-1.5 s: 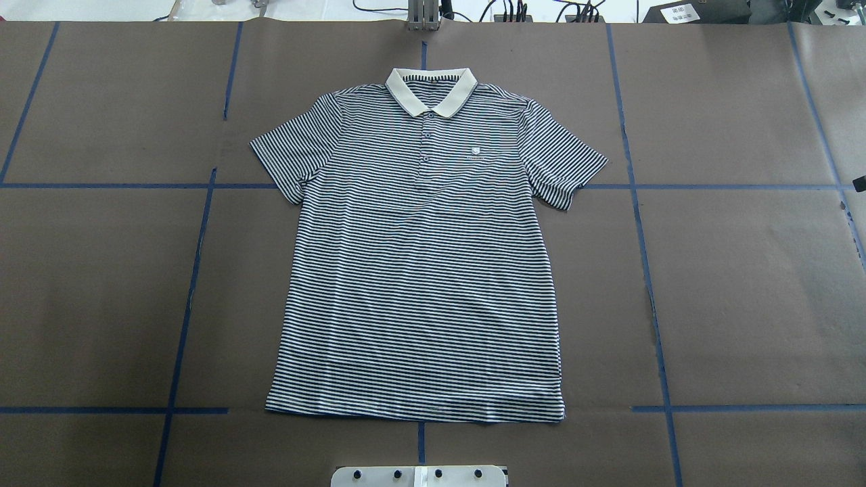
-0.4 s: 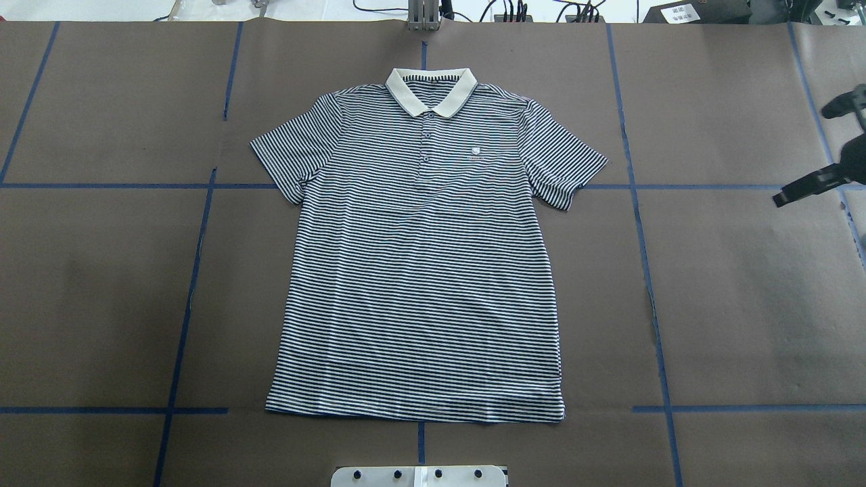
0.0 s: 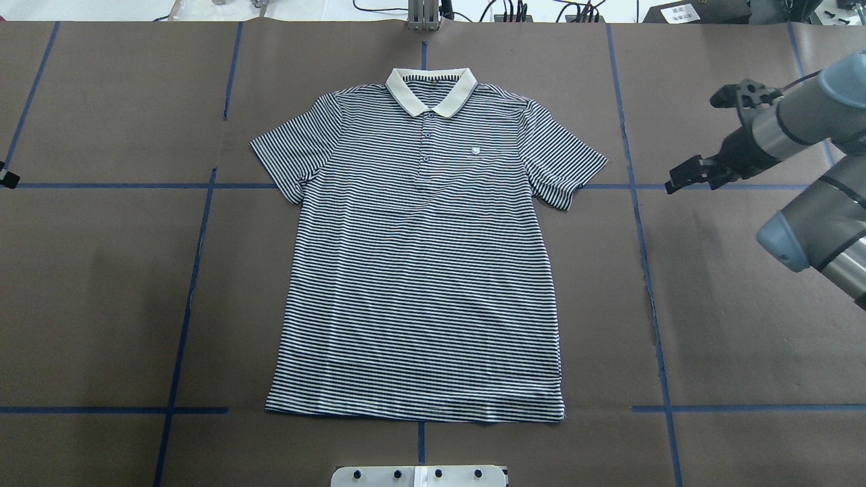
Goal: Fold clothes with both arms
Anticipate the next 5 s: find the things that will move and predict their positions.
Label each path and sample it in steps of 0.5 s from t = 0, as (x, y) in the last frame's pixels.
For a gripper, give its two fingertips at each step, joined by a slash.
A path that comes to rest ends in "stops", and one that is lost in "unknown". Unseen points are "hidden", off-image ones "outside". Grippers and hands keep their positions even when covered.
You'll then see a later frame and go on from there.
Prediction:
robot's left gripper: outside/(15, 184) outside/(39, 190) outside/(42, 190) (0, 181)/(42, 191) (0, 182)/(42, 192) (1, 183)/(42, 192) (1, 183)/(43, 192) outside/(40, 195) (44, 167)/(86, 175) (183, 150)/(228, 151) (242, 149)/(282, 150)
robot's right gripper: (662, 188)/(703, 184) (591, 163)/(628, 171) (585, 158)/(618, 167) (584, 159)/(612, 166) (583, 159)/(600, 163) (586, 159)/(586, 159) (551, 155)/(551, 155) (457, 138)/(458, 138) (431, 127)/(450, 138) (448, 140)/(489, 165) (488, 174)/(529, 198)

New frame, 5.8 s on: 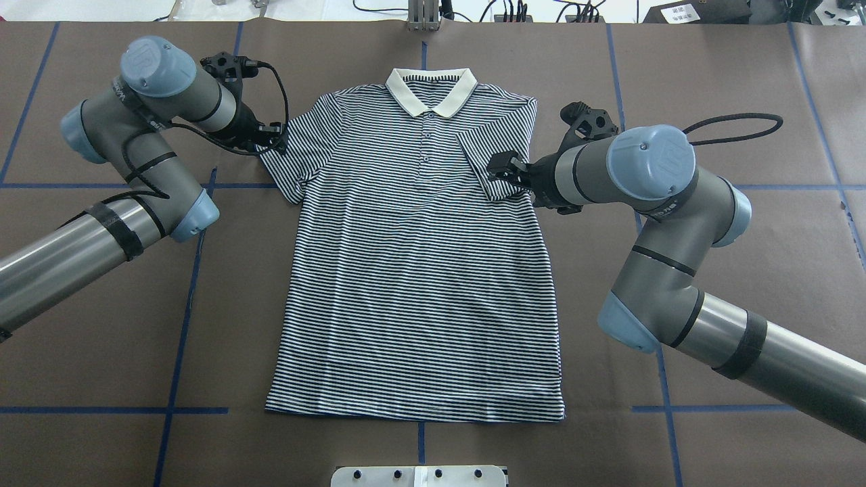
robot's left gripper: (269, 146)/(285, 146) (283, 137)/(283, 137) (344, 140)/(345, 140) (364, 147)/(366, 147) (347, 166)/(380, 160) (322, 206)/(353, 202) (316, 212)/(348, 207) (315, 215)/(349, 210) (315, 216)/(350, 211) (312, 221)/(349, 215) (314, 233)/(352, 226)
robot's right gripper: (492, 177)/(533, 201) (495, 179)/(536, 202) (503, 181)/(545, 203) (506, 184)/(548, 205) (498, 232)/(540, 254) (494, 340)/(536, 361) (514, 382)/(557, 402) (532, 398)/(575, 418) (538, 404)/(570, 419) (540, 407)/(561, 417) (546, 410)/(548, 411)

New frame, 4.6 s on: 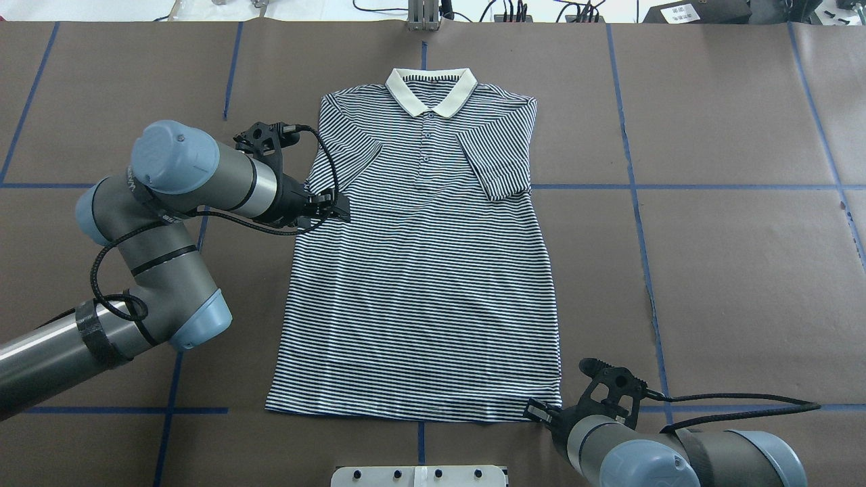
striped polo shirt: (421, 257) (421, 257) (421, 257) (421, 257) (421, 257) (421, 257) (422, 257) (425, 257) (431, 262) (434, 263) (433, 272)
robot's left gripper: (311, 223)/(348, 217) (319, 247)/(357, 238) (295, 331)/(334, 320) (269, 388)/(309, 376) (258, 400)/(293, 389) (261, 400)/(281, 395) (280, 406)/(281, 406) (300, 417)/(301, 417) (323, 421)/(324, 421) (309, 401)/(310, 400) (295, 383)/(296, 383)
robot's right gripper: (542, 408)/(557, 415) (545, 410)/(547, 411) (545, 410)/(546, 411) (545, 412)/(546, 413) (544, 413)/(546, 413) (544, 414)/(545, 414) (544, 414)/(545, 415) (544, 414)/(546, 415) (552, 414)/(554, 414) (558, 406)/(560, 407) (579, 402)/(580, 402)

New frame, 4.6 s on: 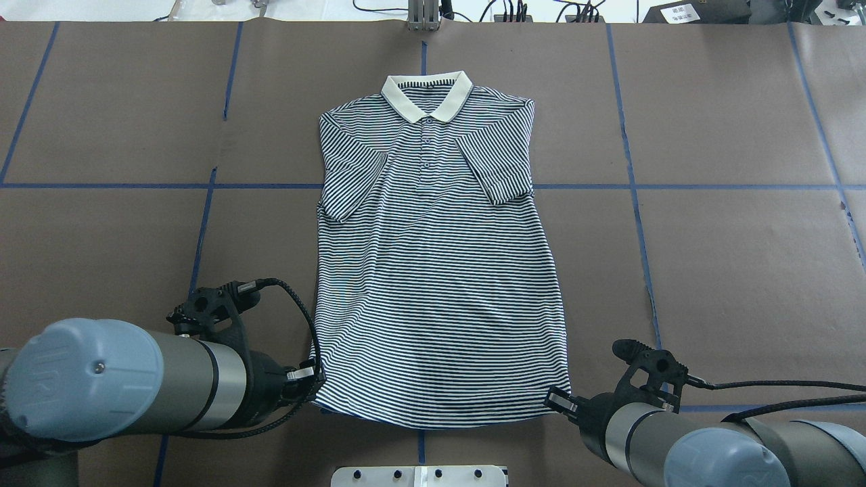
striped polo shirt: (434, 262) (433, 275) (431, 289) (430, 264) (430, 225) (430, 210) stops
robot's left gripper: (309, 392)/(310, 392) (286, 385)/(287, 384) (251, 400)/(252, 400) (291, 327)/(292, 326) (304, 197)/(305, 197) (306, 148)/(307, 148) (301, 142)/(302, 141) (290, 147)/(315, 142) (291, 156)/(318, 151) (293, 161)/(321, 155) (294, 164)/(322, 158)
robot's right gripper: (561, 402)/(563, 402) (585, 406)/(587, 407) (606, 441)/(607, 442) (586, 340)/(587, 341) (556, 214)/(557, 215) (542, 151)/(543, 151) (532, 138)/(534, 139) (528, 160)/(558, 174) (526, 227)/(563, 249) (531, 253)/(566, 276) (539, 256)/(566, 274)

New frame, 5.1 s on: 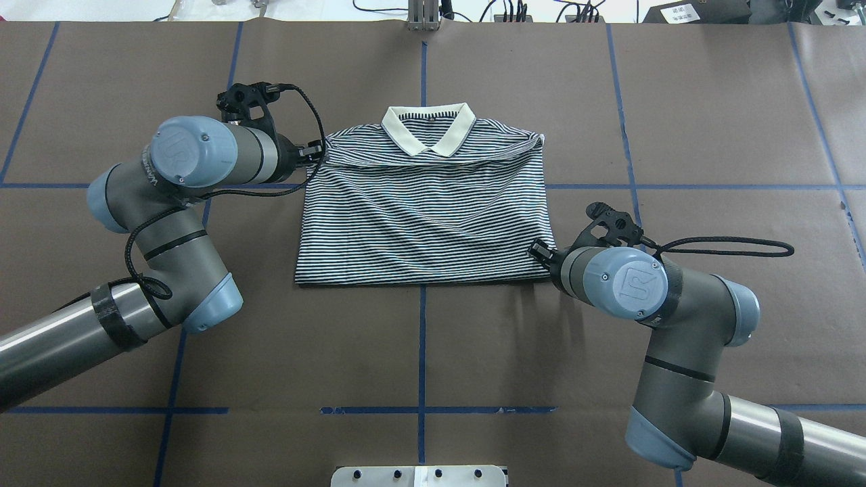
striped polo shirt: (428, 204) (446, 234) (465, 264) (482, 318) (487, 334) stops
robot's left gripper: (294, 165)/(322, 158) (296, 174)/(324, 168) (299, 175)/(326, 169) (301, 175)/(328, 169) (314, 185)/(342, 180) (336, 206)/(364, 200) (338, 205)/(366, 200) (339, 205)/(368, 199) (331, 215)/(361, 210) (313, 262)/(342, 255) (318, 291)/(348, 281)
robot's right gripper: (542, 258)/(562, 272) (551, 265)/(553, 266) (566, 362)/(568, 363) (580, 449)/(583, 451) (517, 369)/(556, 395) (465, 261)/(513, 300) (456, 214)/(507, 251) (454, 217)/(506, 253) (458, 228)/(510, 261) (463, 225)/(514, 257) (464, 224)/(515, 256)

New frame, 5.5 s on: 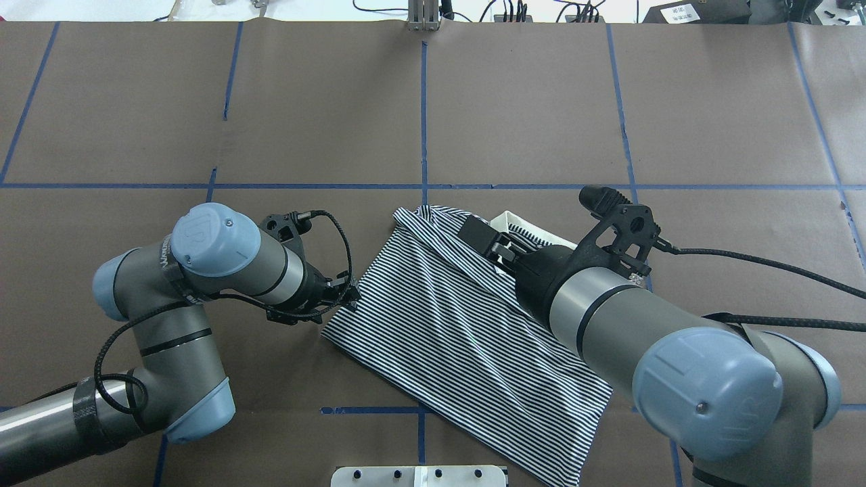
striped polo shirt: (487, 334) (487, 334) (487, 334) (487, 334) (487, 333) (480, 327) (441, 299) (401, 263) (391, 248) stops
robot's left gripper: (322, 317)/(354, 305) (326, 334)/(358, 322) (327, 337)/(346, 329) (331, 333)/(340, 330) (336, 329)/(336, 329) (324, 298)/(324, 297) (295, 221)/(296, 221) (308, 135)/(309, 135) (300, 102)/(323, 97) (285, 120)/(310, 113) (277, 126)/(302, 119)
robot's right gripper: (467, 226)/(517, 257) (467, 226)/(518, 258) (468, 226)/(518, 258) (470, 228)/(520, 259) (472, 230)/(522, 260) (473, 230)/(523, 260) (469, 227)/(517, 259) (472, 235)/(519, 265) (471, 262)/(519, 287) (458, 312)/(509, 325) (445, 335)/(488, 351)

